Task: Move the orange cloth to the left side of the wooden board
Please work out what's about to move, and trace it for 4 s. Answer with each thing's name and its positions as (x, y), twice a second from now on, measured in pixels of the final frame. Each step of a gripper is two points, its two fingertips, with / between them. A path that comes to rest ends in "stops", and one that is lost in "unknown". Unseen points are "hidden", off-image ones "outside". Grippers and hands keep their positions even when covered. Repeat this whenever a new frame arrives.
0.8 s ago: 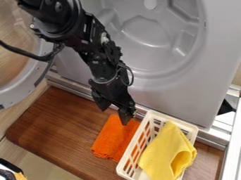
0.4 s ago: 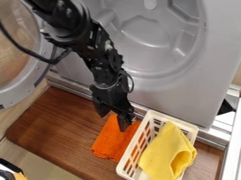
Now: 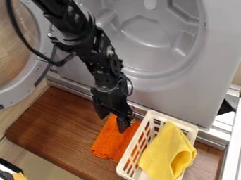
orange cloth: (121, 141) (121, 141) (121, 141) (121, 141) (111, 140) (91, 133) (76, 131) (73, 132) (73, 133)
white plastic basket: (158, 152) (161, 152) (170, 157) (174, 159) stops
yellow cloth: (167, 154) (170, 154) (181, 158) (186, 160) stops
black robot gripper: (102, 118)/(121, 133) (113, 124)/(130, 137) (115, 126)/(131, 139) (113, 127)/(129, 141) (104, 126)/(119, 139) (84, 121)/(98, 132) (68, 119)/(82, 130) (64, 116)/(80, 127) (63, 104)/(79, 116)

